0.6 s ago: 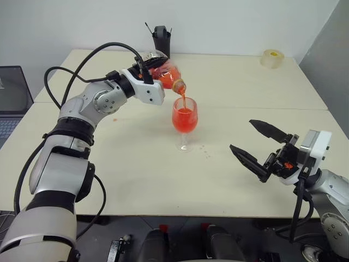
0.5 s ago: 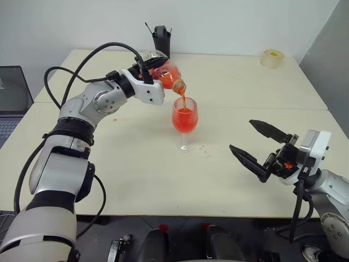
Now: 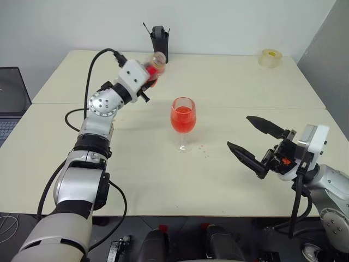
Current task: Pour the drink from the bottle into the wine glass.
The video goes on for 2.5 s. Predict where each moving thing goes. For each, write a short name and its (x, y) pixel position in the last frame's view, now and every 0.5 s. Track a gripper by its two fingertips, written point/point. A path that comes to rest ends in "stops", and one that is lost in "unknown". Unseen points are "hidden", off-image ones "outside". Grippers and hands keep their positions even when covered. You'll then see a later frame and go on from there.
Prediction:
plastic bottle of red drink: (152, 71) (109, 106) (106, 108) (106, 110) (108, 109) (110, 109)
left gripper: (142, 67)/(156, 79) (98, 105)/(116, 103) (95, 110)/(120, 110) (92, 112)/(121, 115) (89, 106)/(114, 114) (86, 100)/(107, 112)
right gripper: (227, 142)/(246, 117) (193, 114)/(210, 90) (179, 113)/(197, 89) (175, 116)/(191, 91) (196, 120)/(210, 95) (217, 123)/(228, 99)

